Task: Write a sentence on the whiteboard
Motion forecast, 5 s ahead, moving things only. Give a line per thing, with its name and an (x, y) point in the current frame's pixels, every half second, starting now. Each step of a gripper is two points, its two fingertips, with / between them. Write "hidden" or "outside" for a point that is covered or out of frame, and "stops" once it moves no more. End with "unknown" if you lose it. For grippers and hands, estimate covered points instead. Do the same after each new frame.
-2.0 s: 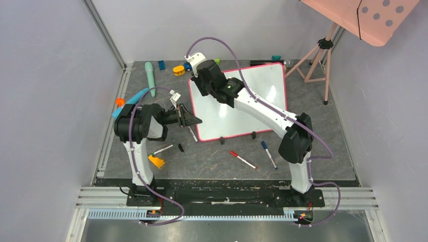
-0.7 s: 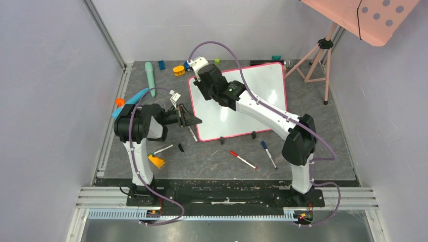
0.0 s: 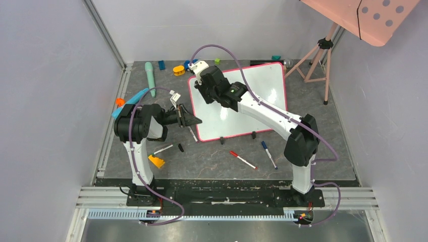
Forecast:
robot's right gripper: (205, 93)/(206, 93) (201, 93)/(202, 92) (205, 84)/(206, 84) (208, 85)/(209, 84) (209, 87)/(210, 87) (210, 88)/(211, 87) (212, 93)/(212, 93) (211, 89)/(211, 89) (211, 86)/(212, 86) (214, 90)/(215, 89) (215, 91)/(216, 91)

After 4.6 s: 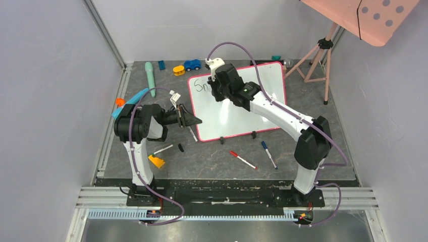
robot's right gripper: (215, 92)/(215, 91) (214, 89)/(215, 89) (215, 83)/(216, 83) (218, 90)/(219, 89) (219, 92)/(220, 92) (225, 87)/(226, 86) (227, 83)/(227, 83) (222, 80)/(223, 79) stops

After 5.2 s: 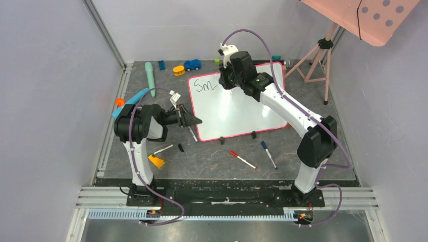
robot's right gripper: (222, 80)/(222, 80) (222, 80)/(223, 80) (222, 81)/(222, 80) (221, 80)/(221, 80) (223, 84)/(224, 84) (223, 84)/(223, 84) (222, 84)/(223, 84) (225, 93)/(225, 93) (222, 82)/(222, 81) (223, 79)/(224, 78) (225, 79)/(225, 79)

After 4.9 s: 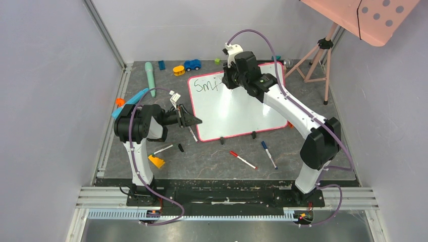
black whiteboard marker: (223, 80) (223, 81) (227, 89) (228, 88) (229, 83) (229, 84) (229, 84) (231, 84) (230, 83) (230, 85) (235, 88)
robot's right gripper: (225, 79)/(225, 79) (225, 81)/(226, 81) (228, 90)/(229, 89) (228, 90)/(229, 89) (230, 83)/(230, 83) (229, 85)/(230, 85) (231, 85)/(232, 85) (233, 84)/(233, 84) (232, 82)/(233, 81) (230, 84)/(231, 84) (234, 89)/(234, 89)

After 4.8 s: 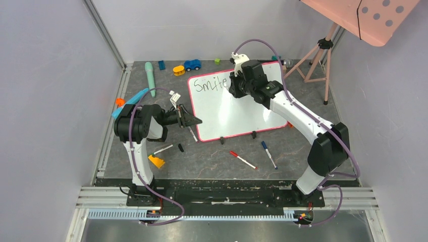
black whiteboard marker: (230, 89) (241, 87) (251, 85) (253, 94) (247, 93) (241, 90) (239, 88) stops
robot's right gripper: (232, 89)/(232, 89) (235, 88)/(236, 87) (251, 84)/(252, 84) (255, 95)/(256, 95) (246, 93)/(247, 93) (240, 90)/(241, 90) stops

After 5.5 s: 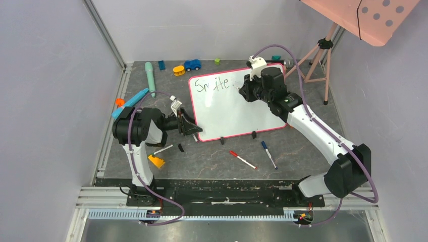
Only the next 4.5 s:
black whiteboard marker: (241, 90) (240, 92) (237, 98) (232, 102) (226, 103) (224, 100) (225, 99) (224, 99) (224, 101) (226, 107)
robot's right gripper: (241, 90)/(242, 90) (241, 91)/(242, 91) (239, 99)/(240, 98) (231, 104)/(232, 104) (227, 104)/(228, 104) (225, 99)/(226, 99) (225, 99)/(226, 99) (225, 98)/(226, 98) (226, 101)/(226, 101) (227, 107)/(228, 107)

